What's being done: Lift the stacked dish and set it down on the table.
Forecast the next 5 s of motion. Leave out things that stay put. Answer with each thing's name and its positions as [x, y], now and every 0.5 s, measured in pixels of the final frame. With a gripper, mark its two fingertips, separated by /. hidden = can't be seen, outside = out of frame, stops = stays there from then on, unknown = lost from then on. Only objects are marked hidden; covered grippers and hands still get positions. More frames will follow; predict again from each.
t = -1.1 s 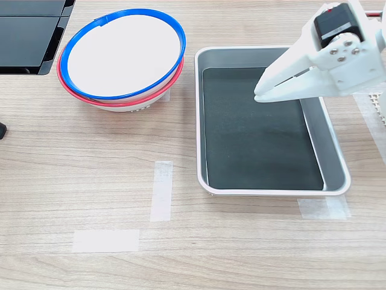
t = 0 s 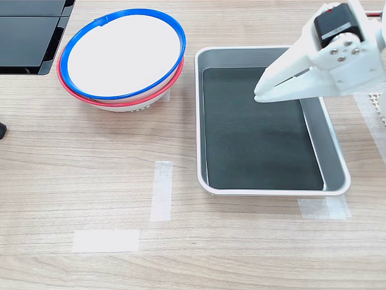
blue-rimmed white bowl: [123, 56] [123, 56] [123, 56] [123, 56] [122, 55] [116, 73] [102, 119] [88, 166] [96, 199] [104, 192] [109, 190]
white robot gripper: [255, 92]/[255, 99] [255, 91]/[255, 98] [245, 60]/[249, 69] [191, 26]/[216, 44] [170, 39]/[190, 52] [174, 61]/[181, 69] [168, 94]/[176, 101] [162, 127]/[171, 134] [167, 158]/[174, 162] [172, 153]/[181, 155] [165, 147]/[181, 148]

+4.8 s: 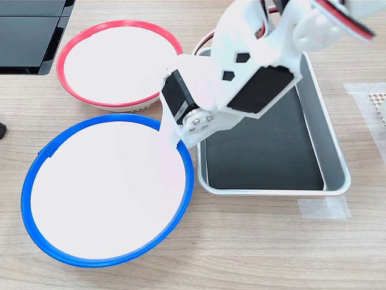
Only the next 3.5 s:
white robot gripper: [172, 149]/[182, 150] [156, 144]/[180, 144] [189, 110]/[210, 110] [253, 60]/[253, 68] [262, 95]/[262, 101] [256, 89]/[256, 95] stops

